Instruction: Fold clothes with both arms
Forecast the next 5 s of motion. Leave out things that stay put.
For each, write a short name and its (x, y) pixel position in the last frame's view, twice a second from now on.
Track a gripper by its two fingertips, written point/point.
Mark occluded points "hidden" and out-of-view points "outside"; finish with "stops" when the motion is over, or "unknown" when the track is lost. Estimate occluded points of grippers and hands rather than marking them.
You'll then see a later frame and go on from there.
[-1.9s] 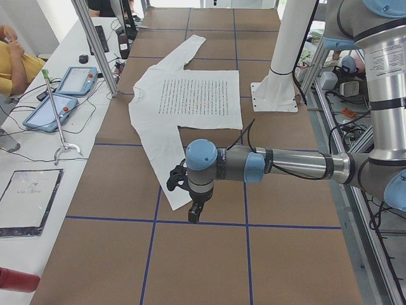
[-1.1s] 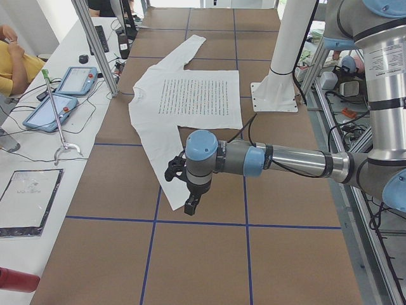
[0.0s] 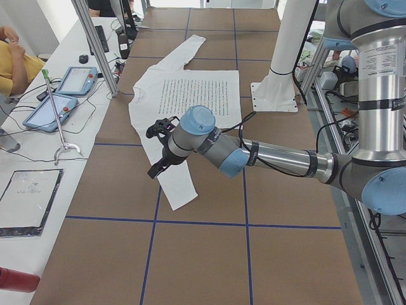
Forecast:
robot's left gripper: (153, 176)/(171, 163) (154, 176)/(172, 163) (156, 177)/(174, 164) (156, 177)/(174, 164) (158, 176)/(176, 163) (160, 177)/(178, 164) stops
robot's right gripper: (208, 4)/outside (203, 14)/(204, 10) (201, 29)/(203, 24) (200, 38)/(203, 33) (201, 41)/(203, 36) (201, 41)/(203, 38) (202, 40)/(202, 40) (196, 37)/(196, 37) (179, 35)/(179, 35) (173, 47)/(173, 47) (175, 67)/(175, 67)

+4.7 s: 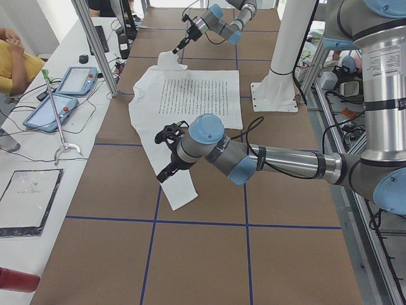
robot's left gripper: (162, 179)/(179, 165) (162, 180)/(180, 166) (162, 180)/(179, 166) (162, 181)/(179, 167) (162, 181)/(179, 167) (161, 178)/(178, 164) (163, 170)/(178, 156) (169, 176)/(182, 161) (179, 185)/(190, 170) (187, 191)/(196, 176) (190, 198)/(198, 183)
robot's right gripper: (173, 54)/(173, 54) (176, 76)/(176, 76) (178, 87)/(178, 87) (182, 94)/(182, 93) (184, 98)/(184, 97) (182, 88)/(185, 82) (179, 58)/(183, 50) (183, 27)/(184, 21) (193, 11)/(192, 6) (198, 10)/(196, 4) (198, 10)/(196, 4)

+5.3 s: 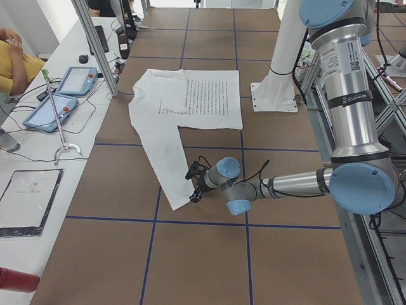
white long-sleeve shirt: (180, 115) (180, 115) (180, 114) (180, 113) (180, 111) (181, 107) (183, 103) (185, 99) stops
robot's left gripper: (191, 198)/(197, 185) (191, 198)/(197, 187) (192, 199)/(197, 190) (194, 191)/(194, 191) (189, 162)/(189, 161) (179, 125)/(179, 125) (179, 83)/(179, 83) (188, 62)/(188, 62) (194, 64)/(194, 64) (198, 72)/(200, 65) (194, 77)/(199, 65)

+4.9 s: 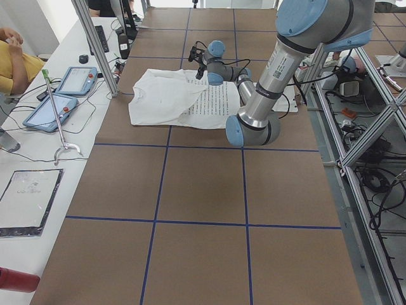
robot's left gripper: (197, 77)/(201, 64) (185, 83)/(193, 71) (178, 92)/(189, 82) (173, 100)/(186, 91) stops
robot's right gripper: (196, 10)/(194, 5) (189, 23)/(190, 18) (190, 50)/(192, 43) (191, 69)/(195, 60) (185, 85)/(190, 76) (188, 92)/(192, 83) (188, 94)/(192, 85) (187, 95)/(191, 88) (189, 94)/(191, 90) (191, 88)/(192, 88) (192, 78)/(192, 78)

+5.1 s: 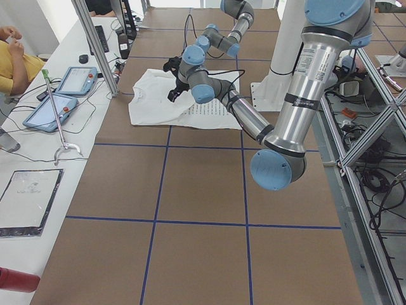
robot's left gripper: (173, 101)/(186, 91) (173, 101)/(186, 91) (179, 102)/(190, 90) (202, 109)/(209, 96) (222, 120)/(225, 107) (230, 128)/(232, 117) (235, 130)/(236, 123) (236, 129)/(237, 124) (238, 129)/(238, 124) stops
robot's right gripper: (193, 76)/(193, 76) (194, 76)/(195, 72) (201, 65)/(203, 56) (214, 67)/(216, 60) (223, 69)/(224, 62) stops

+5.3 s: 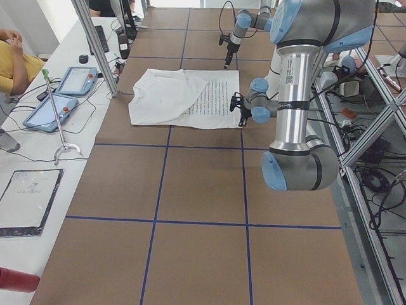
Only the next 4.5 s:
white long-sleeve shirt: (186, 98) (186, 98) (185, 98) (185, 98) (185, 98) (185, 98) (188, 96) (196, 90) (194, 92) (193, 94)
robot's left gripper: (240, 126)/(240, 126) (239, 121)/(239, 121) (237, 120)/(237, 120) (236, 120)/(236, 120) (236, 120)/(236, 120) (236, 119)/(236, 119) (238, 112)/(238, 112) (252, 86)/(252, 86) (244, 74)/(244, 74) (210, 77)/(210, 77)
robot's right gripper: (225, 70)/(226, 63) (228, 70)/(229, 63) (233, 74)/(234, 68) (235, 75)/(235, 70) (235, 75)/(236, 71) (236, 74)/(236, 73) (237, 68)/(237, 68) (246, 45)/(246, 45) (238, 34)/(238, 34) (217, 33)/(217, 33)

